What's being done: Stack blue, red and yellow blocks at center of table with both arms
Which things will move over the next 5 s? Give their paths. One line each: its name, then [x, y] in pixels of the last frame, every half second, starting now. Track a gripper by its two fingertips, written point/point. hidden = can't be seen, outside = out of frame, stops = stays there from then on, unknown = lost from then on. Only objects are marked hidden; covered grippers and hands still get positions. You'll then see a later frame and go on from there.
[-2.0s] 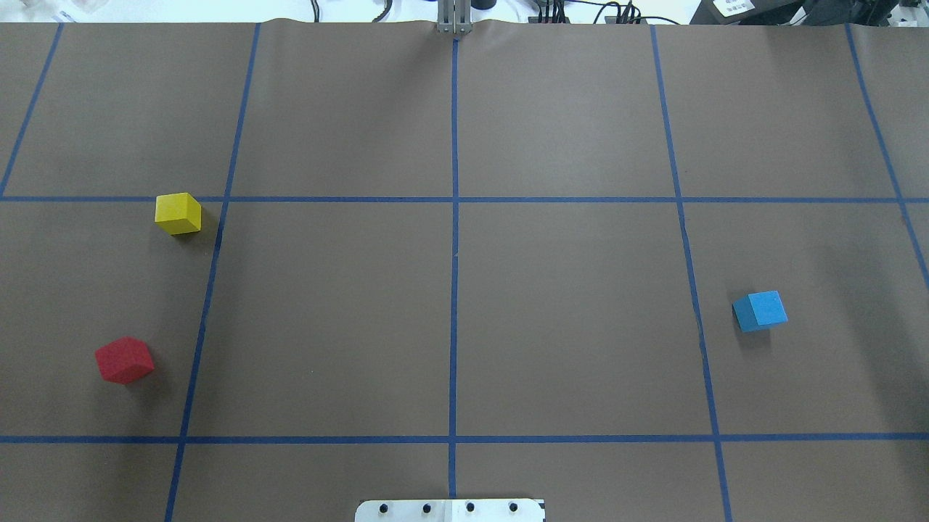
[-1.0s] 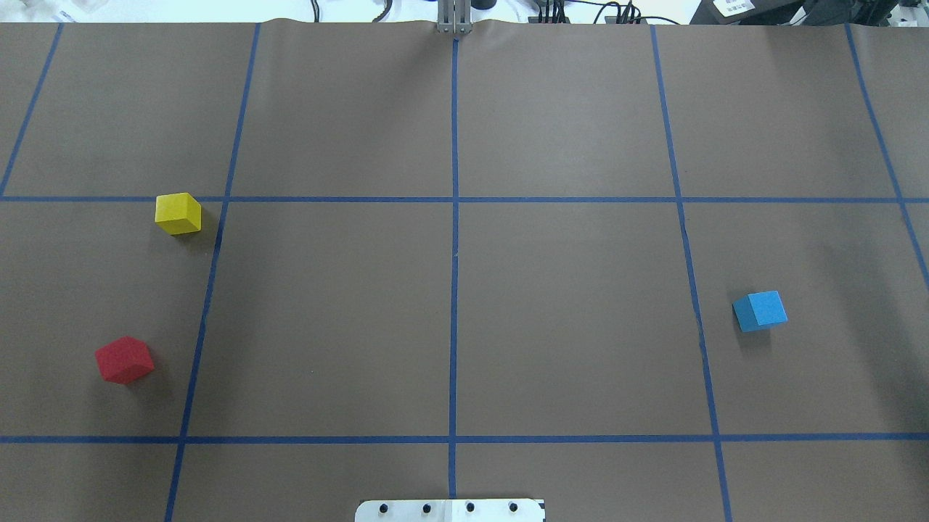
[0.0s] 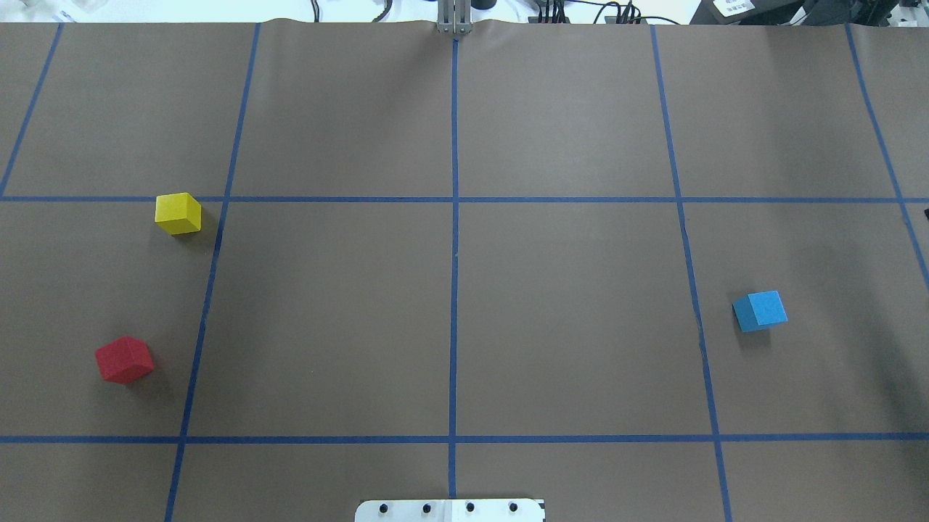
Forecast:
blue block: [759, 310] [759, 310] [759, 310] [759, 310] [707, 283] [649, 253] [566, 237] [478, 252] [446, 265] stops
robot's right gripper: outside [833, 262]/[879, 251] [763, 298]/[815, 290] [745, 318]/[796, 310] [744, 321]/[773, 315] [679, 281]/[707, 275] [551, 239]/[583, 237] [444, 257]/[475, 259] [433, 273]/[462, 272] [427, 267]/[477, 265] [450, 192]/[508, 192]

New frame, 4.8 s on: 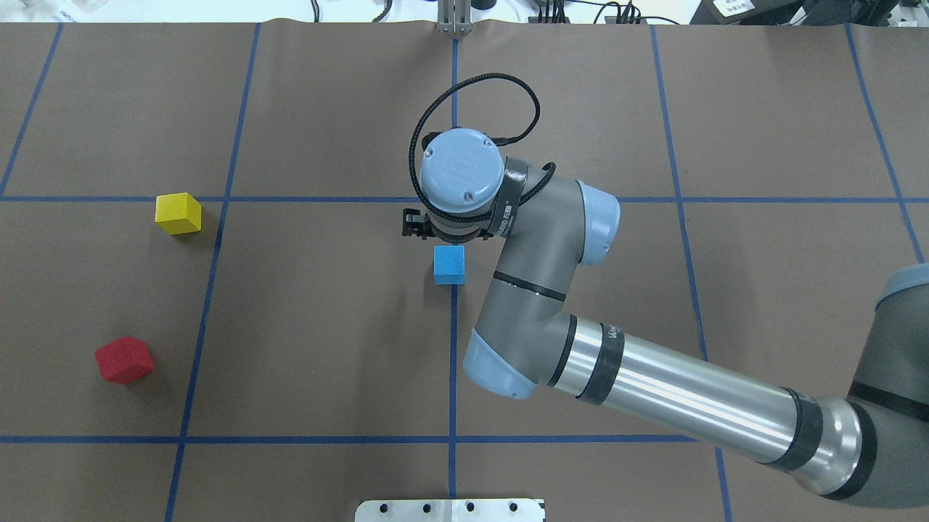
red block: [125, 360] [125, 360] [125, 360] [125, 360] [125, 360] [125, 360] [126, 361] [130, 364] [144, 357] [208, 302] [302, 251]
robot's left gripper: outside outside outside/[21, 186] [67, 216]/[122, 225] [109, 258]/[152, 288] [109, 318]/[135, 361] [119, 346]/[141, 391] [121, 353]/[139, 388] [133, 354]/[146, 379] [186, 292]/[207, 312] [300, 231]/[330, 243]
robot's right gripper: [428, 234]/[483, 234] [520, 146]/[579, 143] [683, 93]/[740, 82] [831, 101]/[882, 81] [879, 109]/[928, 87] [882, 109]/outside [883, 109]/outside [884, 111]/outside [910, 114]/outside outside outside

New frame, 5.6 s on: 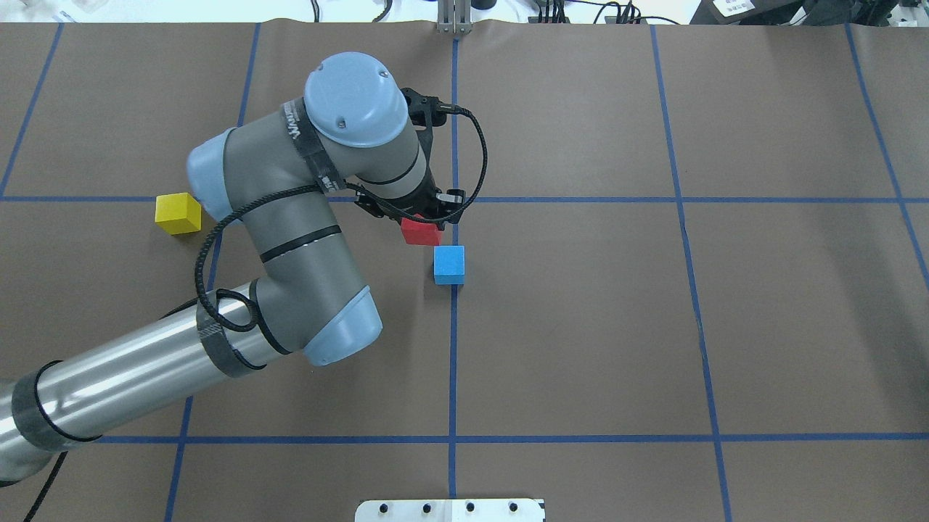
red block: [420, 226] [444, 238] [446, 249] stops
robot's left gripper: [408, 221]/[441, 225] [432, 234]/[464, 236] [433, 249]/[465, 251] [434, 252]/[465, 255] [433, 251]/[464, 254] [432, 252]/[464, 253] [431, 249]/[463, 249] [432, 250]/[464, 250] [431, 252]/[471, 252] [409, 227]/[466, 234] [307, 182]/[360, 201]

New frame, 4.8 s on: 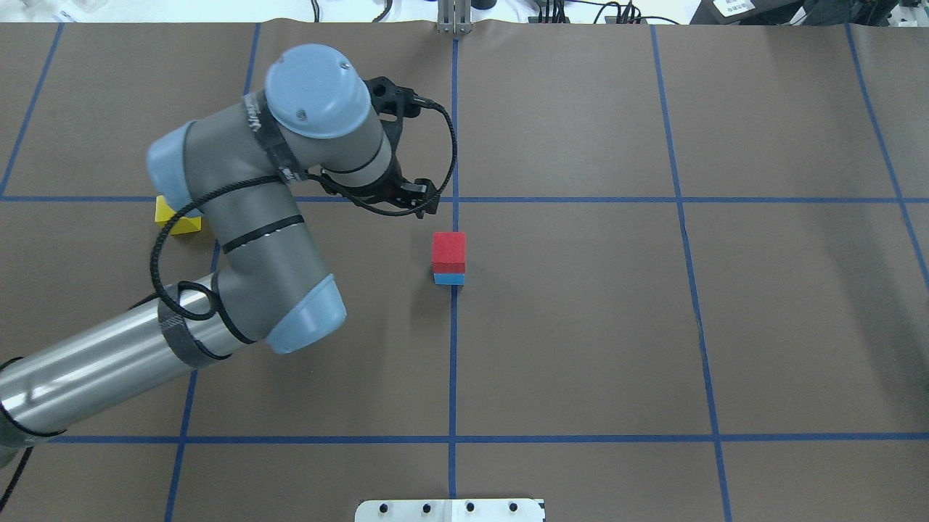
yellow block: [179, 213] [179, 213] [179, 213] [179, 213] [179, 213] [179, 213] [179, 213] [180, 211] [184, 203] [226, 203] [294, 209]
robot's left gripper: [362, 201]/[419, 213] [240, 167]/[288, 195] [153, 170]/[193, 203] [154, 176]/[183, 214] [163, 182]/[182, 225] [170, 188]/[186, 231] [169, 189]/[183, 232] [167, 193]/[180, 231] [177, 196]/[186, 220] [184, 182]/[205, 200] [252, 184]/[282, 192]

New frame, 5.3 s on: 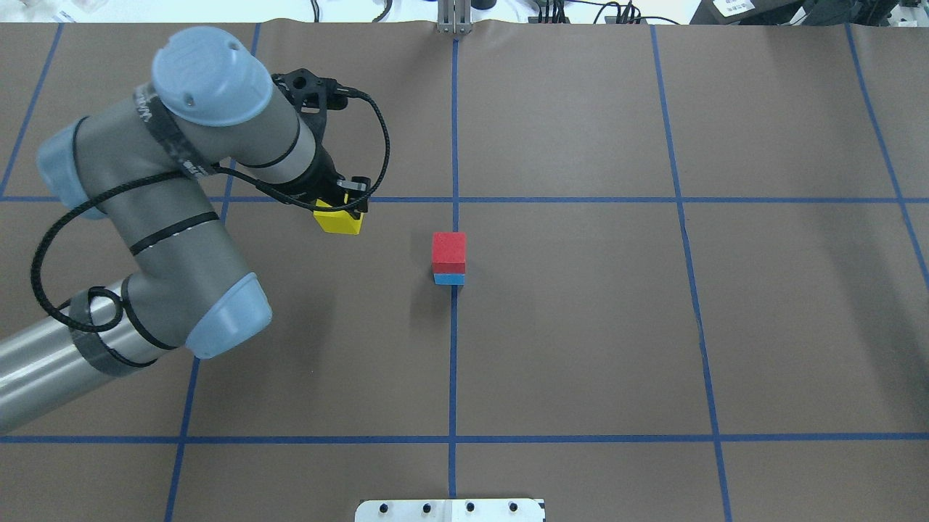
yellow block: [340, 213] [382, 223] [425, 233] [448, 239] stops
robot's left gripper: [321, 207]/[355, 211] [418, 229]/[454, 229] [431, 233]/[466, 233] [433, 242]/[468, 242] [434, 246]/[469, 246] [434, 245]/[469, 246] [433, 245]/[467, 245] [427, 241]/[467, 243] [409, 232]/[471, 238] [238, 190]/[304, 213] outside

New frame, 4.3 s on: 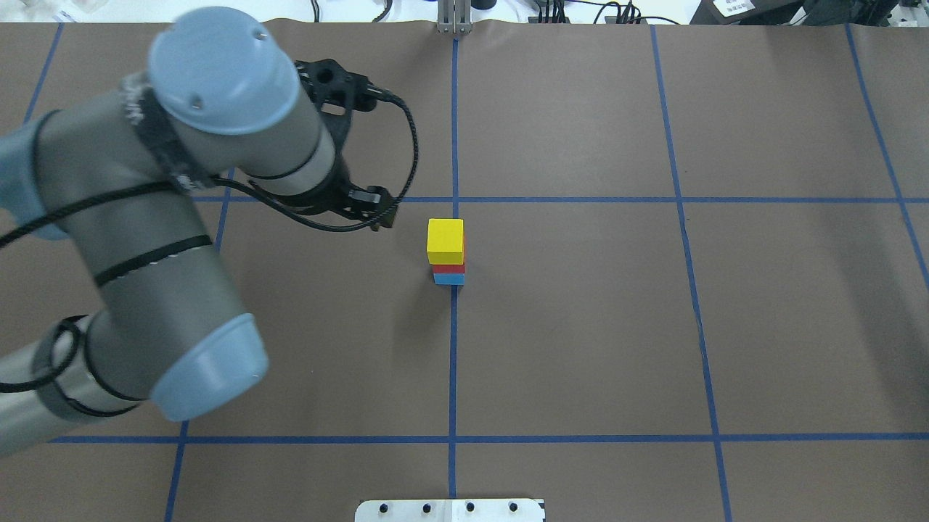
robot's left gripper: [310, 206]/[376, 223] [32, 134]/[94, 167] outside outside outside outside outside outside outside outside outside

